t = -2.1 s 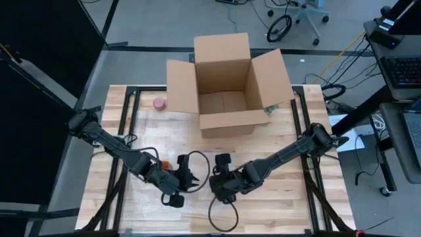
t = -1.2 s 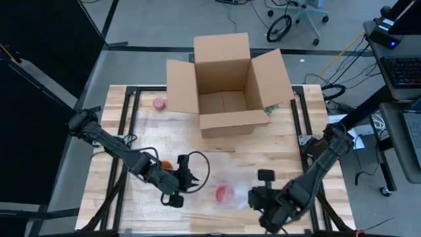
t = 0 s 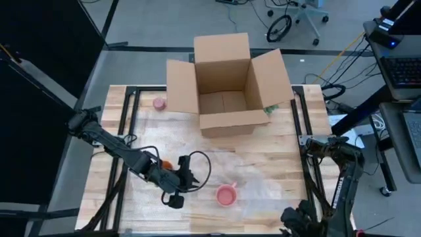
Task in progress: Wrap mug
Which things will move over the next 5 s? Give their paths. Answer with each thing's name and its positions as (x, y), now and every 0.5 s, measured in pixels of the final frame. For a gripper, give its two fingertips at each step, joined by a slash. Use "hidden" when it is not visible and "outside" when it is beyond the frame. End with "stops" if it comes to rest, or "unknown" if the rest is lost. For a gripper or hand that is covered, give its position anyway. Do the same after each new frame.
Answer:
pink mug: (226, 195) (226, 195) (226, 195) (226, 195) (226, 195) (226, 195) (229, 193) (235, 187) (236, 186) (236, 186) (236, 179)
left gripper: (199, 186)/(200, 182) (207, 192)/(208, 188) (208, 190)/(209, 186) (205, 188)/(207, 184) (205, 188)/(207, 184) (207, 184)/(207, 180) (208, 180)/(209, 176) (210, 180)/(210, 176) (215, 181)/(215, 177) stops
right gripper: (279, 230)/(283, 217) (248, 210)/(253, 196) (233, 206)/(237, 188) (251, 224)/(257, 210) outside (247, 227)/(249, 209) (249, 218)/(251, 201) (258, 208)/(258, 189) (248, 192)/(249, 175) (234, 181)/(236, 166) (231, 170)/(233, 158)

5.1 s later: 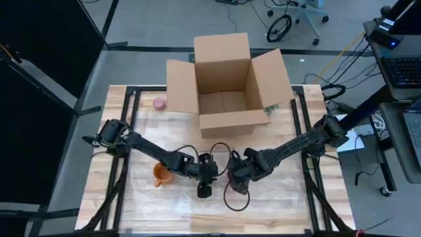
right gripper: (230, 168)/(233, 156) (239, 164)/(242, 152) (248, 160)/(250, 148) (257, 156)/(259, 144) (268, 145)/(272, 135) (272, 136)/(273, 127) (272, 129)/(274, 125) (264, 129)/(267, 125) (254, 141)/(257, 139) (239, 164)/(242, 164) (229, 184)/(235, 184)

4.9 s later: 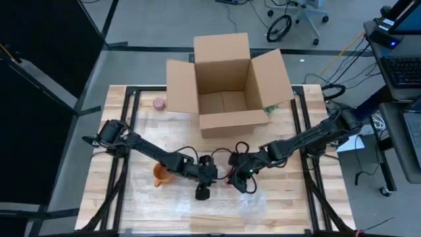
right gripper: (228, 183)/(231, 184) (235, 188)/(251, 184) (242, 194)/(270, 185) (238, 184)/(251, 177) (231, 180)/(236, 177) (230, 179)/(234, 176) (230, 178)/(234, 175) (230, 176)/(234, 174) (227, 177)/(231, 174) (224, 177)/(228, 175) (222, 178)/(226, 176)

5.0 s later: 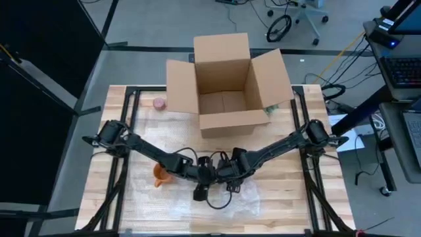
left gripper: (216, 183)/(216, 179) (218, 183)/(218, 179) (220, 183)/(220, 179) (222, 185)/(223, 181) (225, 188)/(226, 183) stops
right gripper: (222, 178)/(226, 176) (224, 180)/(228, 177) (227, 182)/(230, 179) (228, 182)/(231, 179) (230, 182)/(232, 179) (232, 182)/(234, 178) (236, 184)/(237, 178) (235, 186)/(237, 180) (234, 187)/(236, 182) (237, 187)/(238, 182) (240, 186)/(241, 182)

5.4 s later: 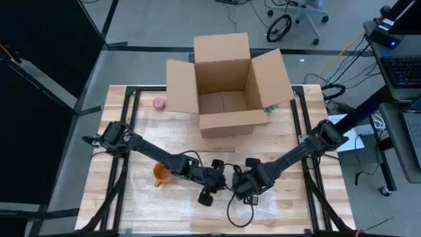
left gripper: (226, 190)/(228, 185) (225, 192)/(227, 187) (226, 192)/(228, 187) (231, 189)/(233, 185) (237, 187)/(239, 182) (241, 185)/(242, 180) stops
right gripper: (242, 186)/(243, 181) (243, 185)/(244, 181) (243, 185)/(244, 180) (243, 185)/(244, 181) (244, 185)/(245, 181) (244, 186)/(245, 181) (244, 185)/(245, 178) (245, 184)/(245, 174) (248, 182)/(247, 169) (254, 179)/(252, 166) (256, 178)/(256, 164)

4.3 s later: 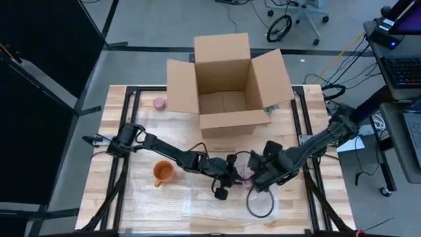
left gripper: (242, 184)/(243, 180) (242, 184)/(243, 180) (243, 184)/(244, 180) (243, 184)/(244, 180) (240, 183)/(241, 179) (224, 180)/(226, 176) (202, 172)/(204, 168) (196, 164)/(199, 161) (194, 163)/(197, 160) (195, 166)/(197, 162) (198, 171)/(200, 164)
right gripper: (251, 180)/(249, 167) (258, 177)/(257, 163) (253, 180)/(255, 165) (253, 182)/(251, 167) (247, 183)/(247, 169) stops

